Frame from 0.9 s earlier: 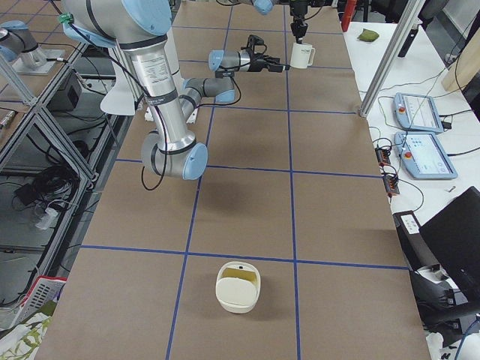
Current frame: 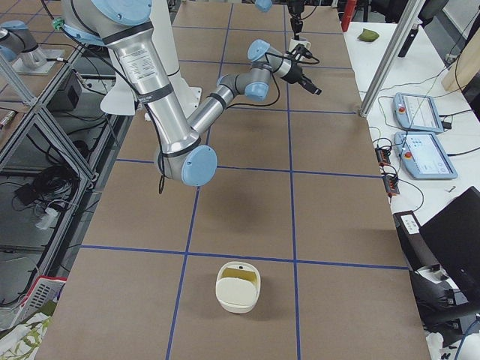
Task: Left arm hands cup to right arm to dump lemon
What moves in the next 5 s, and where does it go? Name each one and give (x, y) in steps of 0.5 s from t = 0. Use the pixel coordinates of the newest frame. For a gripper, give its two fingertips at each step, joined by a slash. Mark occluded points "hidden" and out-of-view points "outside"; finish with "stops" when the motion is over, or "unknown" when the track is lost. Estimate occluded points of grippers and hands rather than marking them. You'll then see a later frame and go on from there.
white mug: (299, 49) (287, 45) (277, 42) stops
robot's left gripper: (294, 43)/(294, 43) (282, 38)/(282, 38) (274, 36)/(274, 36) (272, 36)/(272, 36) (272, 35)/(272, 37) (276, 21)/(274, 28) outside/(274, 3) outside outside outside outside
robot's right gripper: (310, 83)/(319, 93) (313, 101)/(322, 112) (315, 109)/(323, 124) (317, 116)/(327, 132) (318, 122)/(327, 139) (326, 139)/(336, 157) (324, 162)/(336, 182) (298, 198)/(306, 220) (269, 217)/(274, 241) (254, 223)/(258, 248) (254, 223)/(259, 248)

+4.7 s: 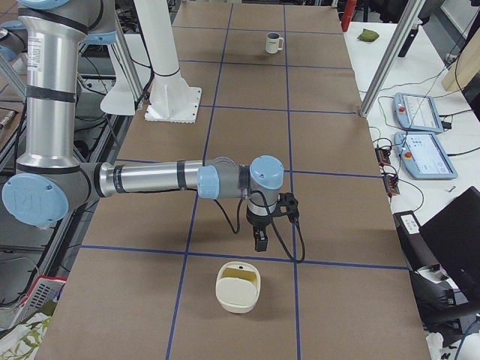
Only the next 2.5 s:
robot's right gripper: (254, 224)/(258, 248) (255, 223)/(259, 248) (255, 222)/(260, 247) (256, 222)/(261, 247) (257, 221)/(262, 245) (261, 218)/(267, 242)

